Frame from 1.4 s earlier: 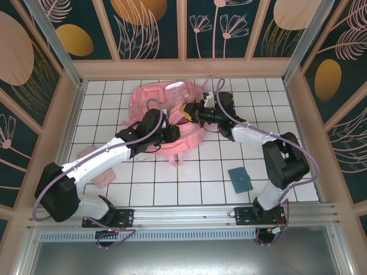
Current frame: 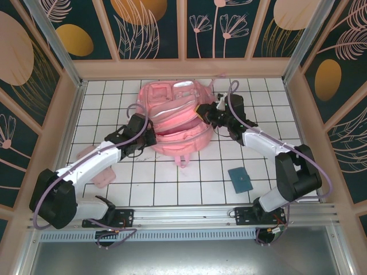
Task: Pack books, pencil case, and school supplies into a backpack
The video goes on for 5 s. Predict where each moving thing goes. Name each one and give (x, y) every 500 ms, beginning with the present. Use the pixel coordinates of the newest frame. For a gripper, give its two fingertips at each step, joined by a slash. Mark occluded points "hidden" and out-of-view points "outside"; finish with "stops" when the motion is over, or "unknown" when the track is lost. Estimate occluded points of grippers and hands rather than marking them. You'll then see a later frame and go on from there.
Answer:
pink backpack: (176, 117) (181, 117) (186, 116) (190, 116) (191, 118) (190, 118) (190, 117) (191, 117) (192, 117) (189, 116) (187, 115)
pink pencil case: (96, 167) (96, 167) (96, 167) (96, 167) (96, 167) (96, 167) (100, 163) (117, 154) (135, 147) stops
robot's left gripper: (153, 134)/(154, 134) (155, 123)/(155, 123) (164, 124)/(164, 124) (164, 125)/(165, 125) (149, 115)/(160, 115) (107, 141)/(124, 130) (104, 163)/(117, 152) (128, 150)/(142, 143) (131, 136)/(147, 126) (120, 151)/(134, 141) (125, 151)/(137, 143)
robot's right gripper: (196, 108)/(196, 109) (202, 108)/(202, 108) (192, 113)/(196, 119) (193, 116)/(193, 117) (196, 117)/(196, 117) (192, 117)/(192, 117) (191, 117)/(191, 117) (192, 118)/(193, 118) (204, 114)/(213, 120) (168, 123)/(179, 124) (170, 117)/(183, 117)

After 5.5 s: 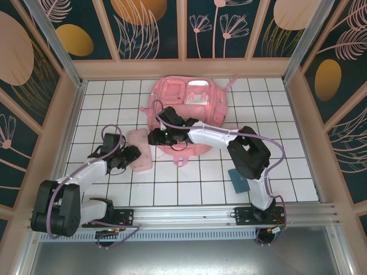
pink pencil case: (139, 150) (140, 151) (140, 149) (140, 148) (138, 147) (139, 144) (164, 130) (205, 111) (222, 104) (222, 105) (226, 115)
robot's left gripper: (133, 157)/(140, 151) (128, 156)/(135, 150) (133, 154)/(135, 152) (133, 154)/(134, 153) (131, 161)/(133, 160) (131, 161)/(133, 160) (124, 143)/(131, 137) (162, 122)/(175, 124) (179, 122)/(187, 131) (182, 124)/(185, 129) (184, 109)/(184, 109)
robot's right gripper: (149, 141)/(157, 140) (143, 149)/(152, 147) (140, 152)/(151, 150) (140, 151)/(149, 151) (139, 148)/(147, 148) (140, 149)/(144, 149) (161, 122)/(165, 122) (216, 107)/(220, 109) (221, 111)/(225, 113) (222, 111)/(225, 113) (230, 119)/(234, 122)

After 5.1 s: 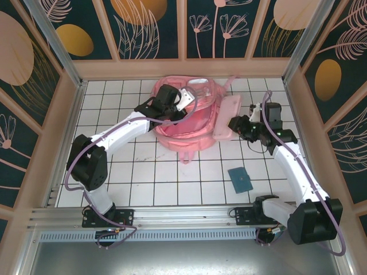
robot's left gripper: (185, 105)/(185, 106) (189, 101)/(189, 101) (188, 98)/(189, 98) (187, 97)/(188, 97) (190, 99)/(194, 101) (150, 104)/(168, 104) (140, 127)/(157, 124) (145, 128)/(160, 126) (160, 127)/(169, 128) (168, 130)/(173, 132) (171, 130)/(171, 130)
robot's right gripper: (228, 123)/(232, 126) (201, 130)/(203, 133) (186, 113)/(189, 117) (182, 105)/(188, 112) (212, 118)/(216, 124) (207, 111)/(214, 118) (189, 123)/(193, 129) (193, 121)/(195, 125) (200, 111)/(200, 112) stops

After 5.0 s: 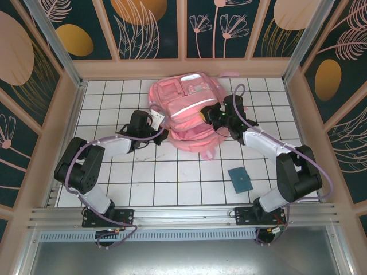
robot's left gripper: (171, 130)/(171, 130) (170, 130)/(171, 130) (181, 136)/(181, 136) (161, 129)/(168, 132) (170, 127)/(173, 129) (172, 127)/(172, 127) (187, 133)/(187, 133) (180, 131)/(189, 132) (149, 128)/(163, 122) (143, 132)/(156, 124) (144, 133)/(157, 124)
robot's right gripper: (200, 110)/(200, 110) (200, 108)/(200, 108) (196, 110)/(196, 110) (198, 108)/(198, 108) (198, 108)/(198, 109) (199, 109)/(199, 109) (200, 107)/(200, 107) (206, 111)/(212, 116) (182, 137)/(191, 137) (176, 138)/(184, 139) (182, 141)/(183, 141)

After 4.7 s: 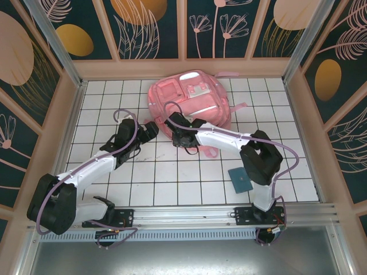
pink backpack: (190, 109) (190, 109) (190, 109) (190, 109) (189, 110) (182, 113) (173, 118) (170, 119) (170, 119) (172, 113) (172, 111)
robot's left gripper: (142, 132)/(156, 124) (151, 134)/(161, 126) (168, 127)/(172, 122) (172, 126)/(174, 123) (172, 125)/(172, 124) (153, 125)/(153, 124) (136, 137)/(141, 130) (157, 141)/(160, 135) (163, 141)/(165, 137) (161, 144)/(162, 143) (156, 137)/(162, 131)
robot's right gripper: (177, 140)/(183, 140) (183, 141)/(183, 141) (183, 137)/(183, 137) (183, 138)/(183, 138) (206, 132)/(206, 132) (205, 130)/(205, 130) (186, 137)/(186, 137) (180, 139)/(181, 139) (181, 138)/(181, 138) (198, 125)/(198, 125) (197, 121)/(197, 121)

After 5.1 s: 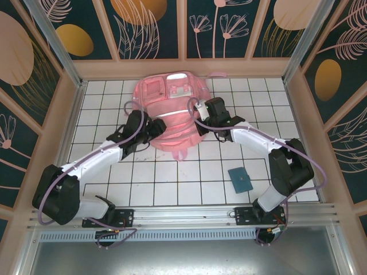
pink backpack: (172, 111) (171, 112) (171, 113) (171, 113) (169, 116) (169, 118) (168, 123) stops
robot's left gripper: (158, 128)/(166, 123) (171, 117)/(181, 123) (175, 117)/(179, 123) (177, 119)/(178, 120) (176, 123)/(176, 124) (175, 126)/(176, 127) (171, 131)/(171, 132) (169, 132)/(170, 133) (169, 133)/(169, 134) (168, 133)/(169, 133) (174, 132)/(175, 133)
robot's right gripper: (197, 121)/(197, 121) (194, 122)/(194, 122) (195, 121)/(195, 121) (199, 116)/(199, 116) (204, 114)/(204, 114) (201, 101)/(201, 101) (200, 103)/(207, 94) (187, 123)/(190, 115) (184, 127)/(185, 119) (186, 127)/(186, 127) (186, 131)/(186, 131)

